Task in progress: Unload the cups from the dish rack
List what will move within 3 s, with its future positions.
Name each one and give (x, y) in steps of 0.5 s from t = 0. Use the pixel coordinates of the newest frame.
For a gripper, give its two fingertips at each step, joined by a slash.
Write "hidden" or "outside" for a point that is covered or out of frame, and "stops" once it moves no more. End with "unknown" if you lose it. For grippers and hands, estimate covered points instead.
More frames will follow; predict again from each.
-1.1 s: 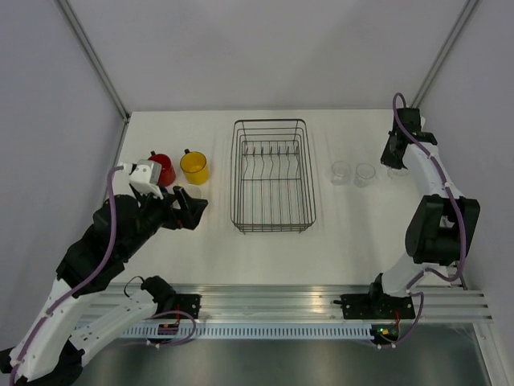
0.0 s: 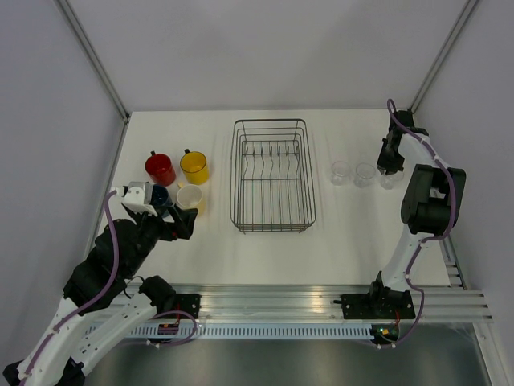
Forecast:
robot's left gripper: (168, 206)/(196, 208) (168, 205)/(196, 208) (143, 197)/(173, 191) (121, 194)/(155, 189) (107, 228)/(142, 226) (112, 234)/(146, 233) (116, 232)/(150, 231)
robot's right gripper: (384, 174)/(386, 174) (384, 169)/(388, 170) (373, 138)/(399, 144) (369, 164)/(404, 164) (385, 196)/(422, 196) (382, 201)/(419, 201) (380, 196)/(416, 197)

